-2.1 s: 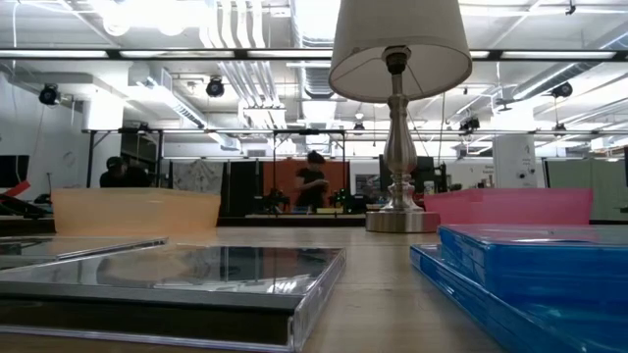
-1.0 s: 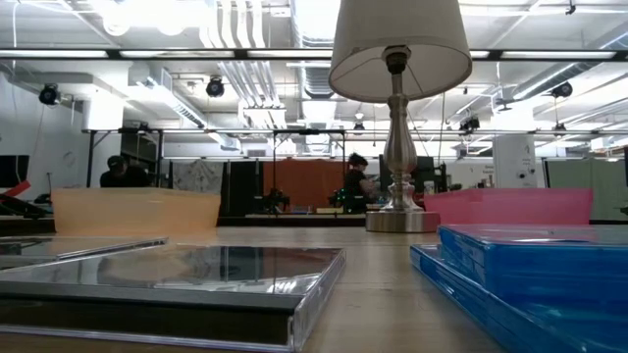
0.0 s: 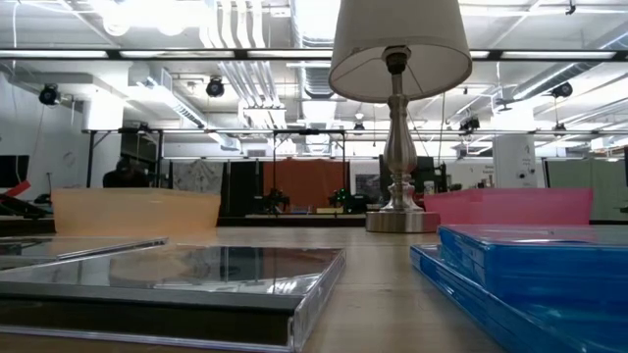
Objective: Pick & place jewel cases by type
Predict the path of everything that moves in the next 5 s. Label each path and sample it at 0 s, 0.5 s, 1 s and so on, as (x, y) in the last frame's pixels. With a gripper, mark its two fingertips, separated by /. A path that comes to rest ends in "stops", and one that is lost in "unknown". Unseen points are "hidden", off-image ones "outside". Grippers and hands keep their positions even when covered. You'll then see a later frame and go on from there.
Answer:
translucent blue disc case: hidden hidden hidden hidden hidden hidden hidden hidden (189, 4) (177, 36) (155, 83)
robot's left gripper: outside outside outside outside outside outside outside outside outside (169, 7)/(169, 6) (148, 70)/(149, 70)

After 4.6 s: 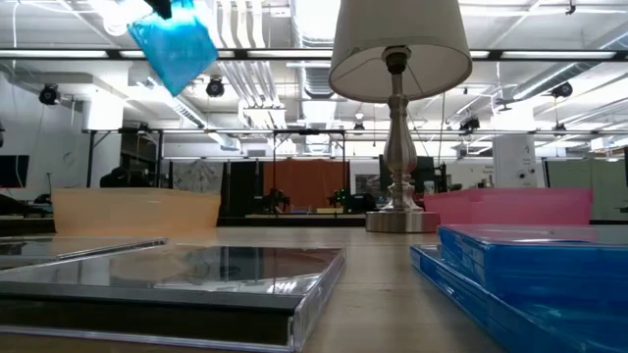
translucent blue disc case: (174, 44) (150, 92) (127, 140) (109, 179) (112, 183) (115, 186) (117, 189) (119, 192) (124, 213) (126, 218) (126, 218)
robot's left gripper: (166, 21)/(166, 21) (142, 81)/(143, 81) (128, 132)/(129, 132) (116, 154)/(116, 154) (126, 162)/(126, 162) (131, 167)/(134, 168) (132, 168)/(136, 170) (130, 168)/(141, 172) (151, 157)/(162, 158) (152, 162)/(153, 162) (142, 196)/(142, 196)

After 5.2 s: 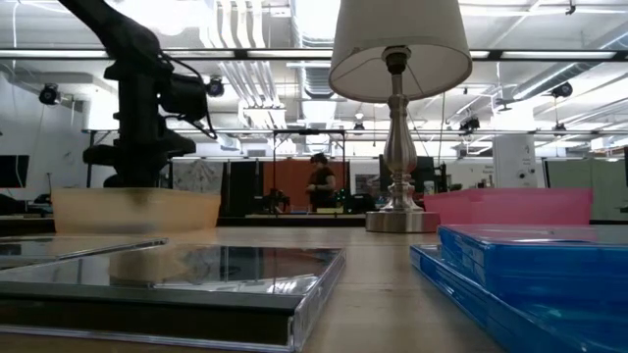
robot's left gripper: (140, 204)/(140, 204) (138, 222)/(138, 222) (141, 226)/(141, 226) (165, 184)/(165, 184) (199, 75)/(199, 75) outside outside outside outside outside outside

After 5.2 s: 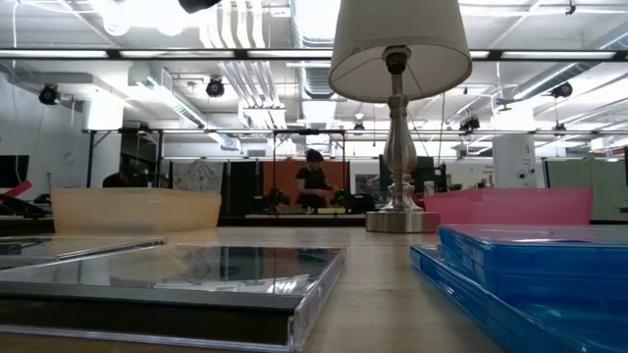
robot's left gripper: outside outside outside outside outside outside (335, 74)/(335, 74) (344, 101)/(344, 101) (354, 134)/(354, 134) (358, 174)/(358, 174) (363, 210)/(363, 210)

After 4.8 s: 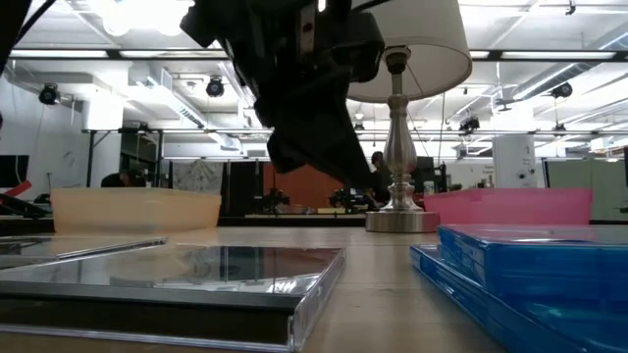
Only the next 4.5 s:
translucent blue disc case: (557, 256) (557, 256) (575, 256) (575, 251) (567, 229) (542, 140) (469, 74) (361, 15) (314, 2) (266, 1)
robot's left gripper: (363, 184)/(363, 184) (399, 223)/(399, 223) (461, 221)/(461, 221) (460, 223)/(460, 223) (456, 226)/(456, 226) (421, 188)/(421, 188) (337, 9)/(337, 9) outside outside outside
robot's right gripper: outside outside outside outside outside/(616, 151) outside (571, 87)/(567, 85) outside outside outside

